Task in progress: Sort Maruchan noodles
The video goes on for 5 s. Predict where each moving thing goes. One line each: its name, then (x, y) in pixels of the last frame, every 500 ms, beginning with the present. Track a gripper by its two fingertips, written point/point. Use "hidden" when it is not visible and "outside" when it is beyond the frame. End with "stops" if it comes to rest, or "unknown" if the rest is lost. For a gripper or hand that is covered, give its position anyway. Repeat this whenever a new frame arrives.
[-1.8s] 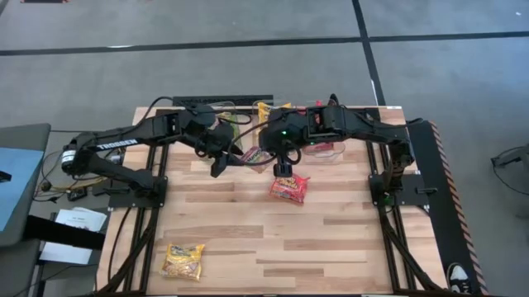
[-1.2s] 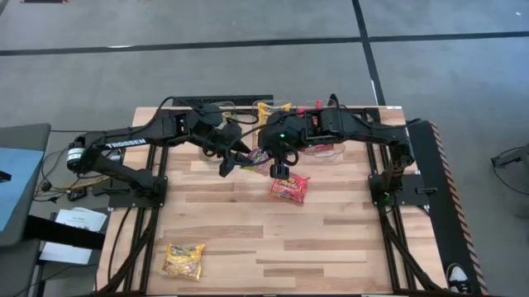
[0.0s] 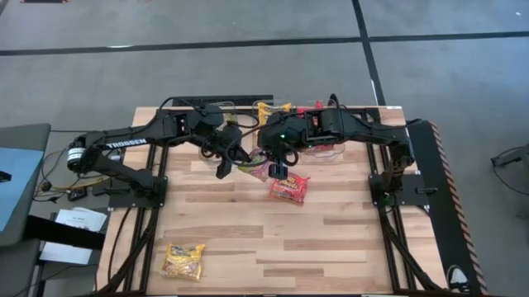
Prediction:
green and pink noodle packet: (257, 165) (231, 149) (222, 144) (222, 145) (222, 146) (222, 147) (221, 148) stops
robot's left gripper: (251, 159)/(251, 159) (228, 149)/(228, 149) (212, 134)/(212, 134) (214, 144)/(214, 144) (215, 148)/(215, 148) (216, 145)/(217, 149) (218, 140)/(220, 144) (218, 168)/(219, 173) (208, 163)/(209, 168) (204, 158)/(206, 163) (210, 161)/(212, 165)
robot's right gripper: (260, 154)/(260, 147) (267, 144)/(269, 131) (271, 137)/(273, 124) (273, 134)/(274, 122) (274, 135)/(275, 123) (277, 136)/(278, 124) (281, 138)/(281, 126) (285, 140)/(286, 128) (285, 140)/(286, 128) (285, 141)/(286, 129) (290, 147)/(293, 136)

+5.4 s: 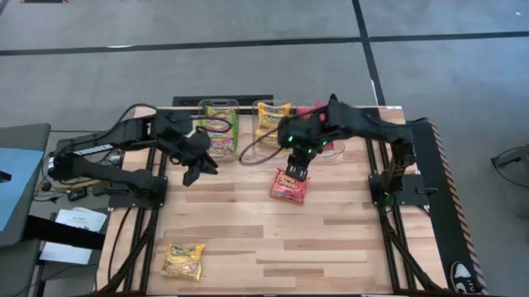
red noodle packet: (289, 186) (289, 186) (289, 186) (289, 186) (289, 186) (289, 187) (287, 187) (282, 189) (283, 193) (291, 177) (300, 163)
robot's left gripper: (218, 167)/(217, 172) (217, 178)/(215, 183) (216, 181)/(214, 187) (218, 176)/(216, 182) (218, 174)/(217, 180) (218, 171)/(217, 177) stops
robot's right gripper: (289, 164)/(293, 153) (311, 199)/(315, 188) (340, 193)/(346, 185) (329, 191)/(335, 185) (307, 193)/(314, 184) (294, 189)/(301, 181) (296, 187)/(304, 178) (294, 190)/(301, 183) (297, 192)/(297, 192) (299, 179)/(299, 179) (317, 139)/(317, 139)

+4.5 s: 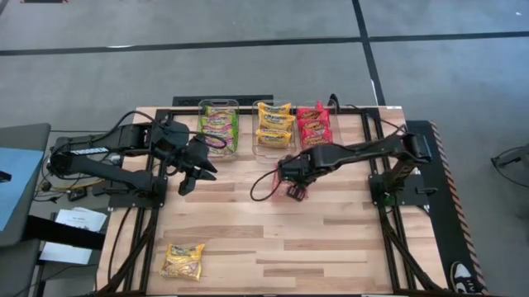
red noodle packet: (291, 177) (300, 163) (309, 149) (318, 134) (317, 138) (316, 141) (317, 145) stops
robot's left gripper: (217, 172)/(216, 178) (218, 169)/(217, 176) (219, 161)/(219, 167) (219, 150)/(220, 156) (218, 144)/(219, 150) (217, 142)/(219, 148) (216, 144)/(218, 149) (220, 151)/(221, 156) (211, 141)/(214, 149) (195, 196)/(195, 204) (182, 218)/(182, 228)
robot's right gripper: (299, 179)/(299, 179) (317, 139)/(317, 139) (338, 122)/(338, 122) (330, 131)/(330, 131) (327, 141)/(327, 140) (326, 144)/(329, 139) (323, 139)/(328, 132) (317, 135)/(323, 126) (319, 143)/(326, 133) (311, 164)/(318, 155) (307, 180)/(314, 171)

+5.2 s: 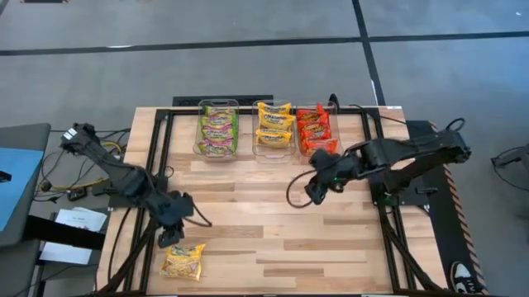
yellow noodle packet: (183, 262) (183, 262) (182, 263) (183, 268) (193, 268) (214, 241) (226, 225) (228, 226) stops
robot's left gripper: (184, 226)/(184, 236) (184, 238)/(184, 248) (182, 243)/(181, 254) (186, 251)/(185, 260) (190, 258)/(190, 258) (208, 236)/(208, 236) (223, 218)/(223, 218) stops
robot's right gripper: (305, 187)/(312, 178) (295, 206)/(302, 197) (286, 215)/(293, 206) (286, 214)/(291, 206) (286, 214)/(291, 206) (286, 212)/(291, 205) (283, 204)/(288, 197) (262, 215)/(264, 207) (245, 217)/(247, 209) (237, 217)/(238, 209) (237, 219)/(239, 211)

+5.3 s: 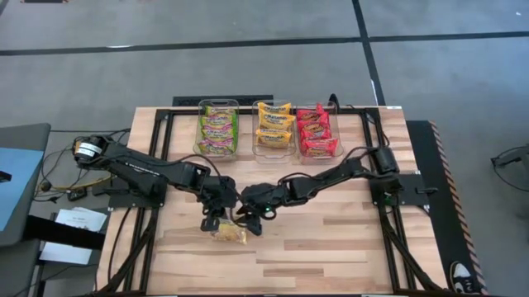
yellow noodle packet: (229, 230) (230, 232) (229, 232) (234, 232) (246, 212) (259, 191) (268, 164) (271, 146) stops
robot's left gripper: (226, 218)/(226, 218) (227, 217)/(227, 217) (227, 217)/(227, 217) (227, 217)/(227, 217) (229, 211)/(229, 211) (232, 201)/(232, 201) (234, 192)/(234, 192) (239, 178)/(239, 178) (240, 167)/(240, 167) stops
robot's right gripper: (237, 222)/(238, 214) (237, 221)/(239, 213) (240, 222)/(243, 214) (243, 223)/(246, 217) (248, 220)/(249, 220) (258, 198)/(258, 198) (269, 169)/(269, 169) (277, 137)/(277, 137) (277, 134)/(277, 134) (274, 139)/(274, 139) (282, 147)/(282, 144)

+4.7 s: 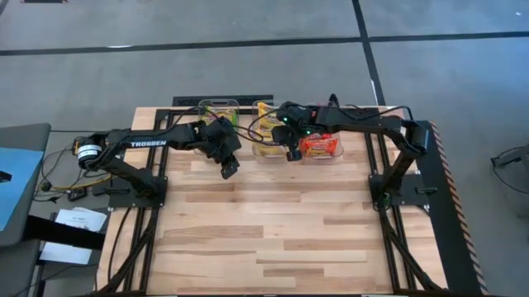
robot's left gripper: (239, 165)/(239, 165) (239, 165)/(239, 165) (240, 158)/(240, 158) (220, 157)/(220, 157) (208, 173)/(208, 173) (209, 184)/(209, 184) stops
robot's right gripper: (276, 142)/(276, 141) (283, 149)/(283, 143) (281, 145)/(283, 135) (268, 142)/(270, 132) (262, 145)/(263, 134) (262, 165)/(262, 154) (291, 158)/(290, 145) (340, 145)/(341, 133) (337, 164)/(337, 154) (337, 181)/(335, 171) (333, 193)/(330, 183)

